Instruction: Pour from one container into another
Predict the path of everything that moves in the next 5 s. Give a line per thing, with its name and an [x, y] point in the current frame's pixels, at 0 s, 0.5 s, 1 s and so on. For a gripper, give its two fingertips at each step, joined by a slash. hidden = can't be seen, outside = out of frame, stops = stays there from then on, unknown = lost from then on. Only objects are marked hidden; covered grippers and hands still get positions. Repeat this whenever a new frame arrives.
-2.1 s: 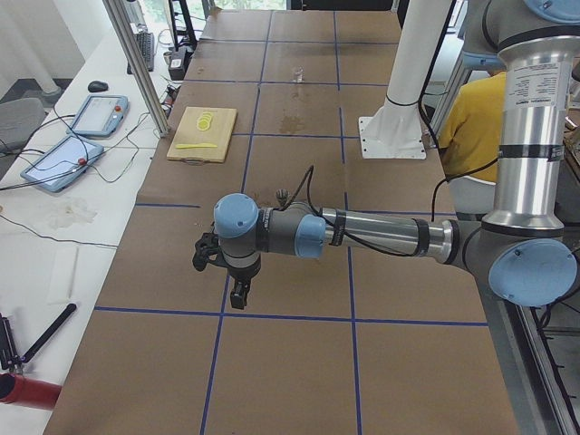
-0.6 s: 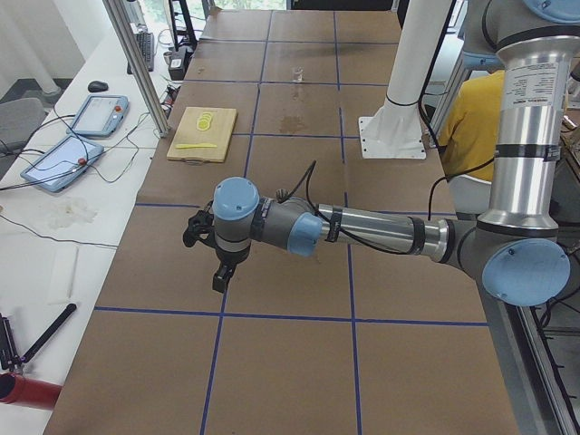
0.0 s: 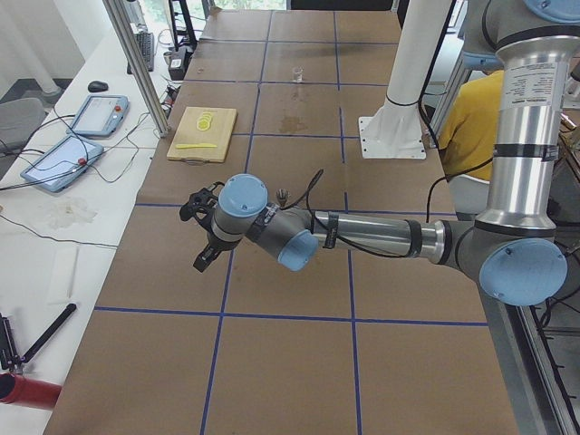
robot's left gripper: [203, 264]/[226, 241] [197, 243]/[224, 225] [218, 202]/[239, 184] [242, 190]/[258, 171] [261, 194]/[273, 175] [275, 201]/[284, 182] [277, 210]/[285, 191] [277, 214]/[284, 196] stops

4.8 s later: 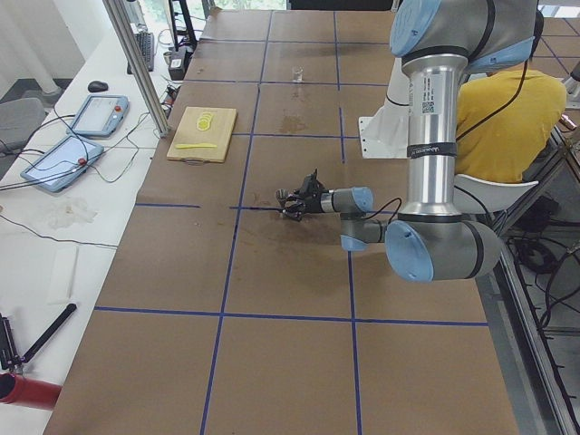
steel jigger: [282, 204] [282, 204] [282, 203] [281, 199] [280, 196] [288, 178] [299, 157] [304, 146] hidden hidden hidden
robot's left gripper: [279, 211]/[283, 200] [279, 210]/[283, 200] [279, 210]/[282, 201] [278, 206]/[280, 202] [279, 200]/[281, 196] [284, 188]/[287, 184] [298, 170]/[303, 167] [301, 144]/[306, 143] [291, 122]/[296, 122] [280, 113]/[285, 113] [282, 110]/[286, 110]

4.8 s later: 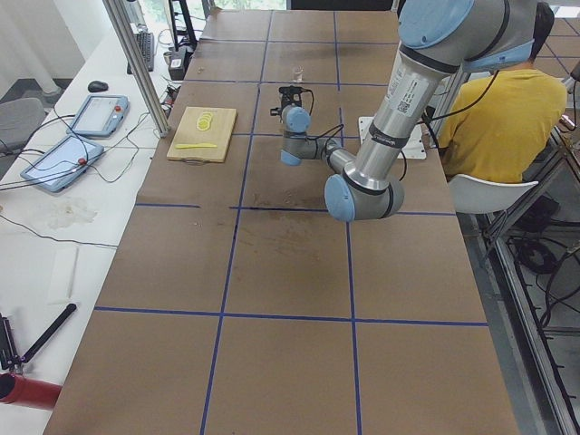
robot's right gripper: [283, 5]/outside [277, 14]/[280, 10] [281, 39]/[285, 34] [291, 58]/[294, 51] [294, 69]/[296, 60] [292, 77]/[294, 67] [292, 82]/[294, 72] [292, 85]/[294, 75] [293, 85]/[294, 79] [293, 84]/[293, 78] [292, 78]/[293, 72]

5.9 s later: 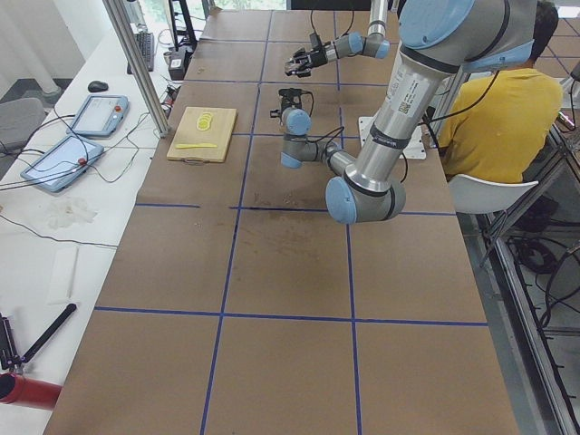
robot's right gripper: [285, 78]/[284, 70] [284, 83]/[282, 74] [283, 87]/[280, 77] [282, 89]/[280, 78] [283, 89]/[279, 78] [281, 89]/[278, 77] [279, 86]/[275, 74] stops

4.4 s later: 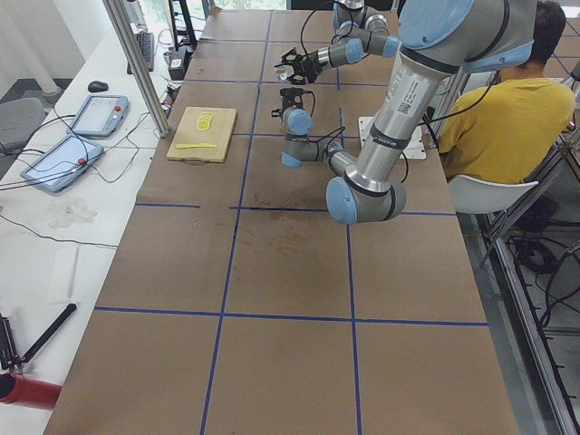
steel jigger: hidden hidden hidden hidden hidden hidden [278, 120] [281, 140] [284, 163] [287, 182] [289, 190]
small clear glass cup: [283, 73] [283, 71] [282, 69] [281, 68] [280, 67] [278, 65] stops
robot's left gripper: [283, 111]/[287, 111] [283, 111]/[287, 111] [283, 112]/[287, 111] [282, 111]/[287, 111] [282, 111]/[287, 111] [281, 113]/[286, 113] [278, 120]/[283, 119] [277, 141]/[282, 139] [287, 165]/[292, 163] [286, 184]/[291, 181] [289, 192]/[294, 189]
robot's right gripper: [278, 83]/[274, 72] [279, 83]/[274, 72] [279, 81]/[275, 69] [279, 82]/[275, 70] [276, 79]/[272, 68] [271, 74]/[268, 64] stops

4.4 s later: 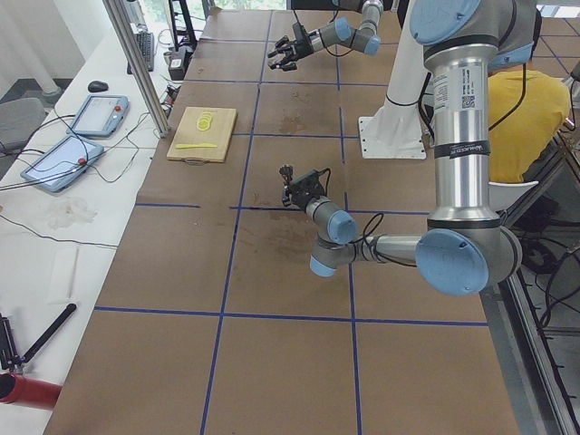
steel jigger: [286, 180] [289, 188] [291, 195] [294, 201] stops
robot's left gripper: [285, 180]/[290, 177] [288, 190]/[293, 187] [292, 199]/[296, 196] [292, 205]/[296, 201] stops

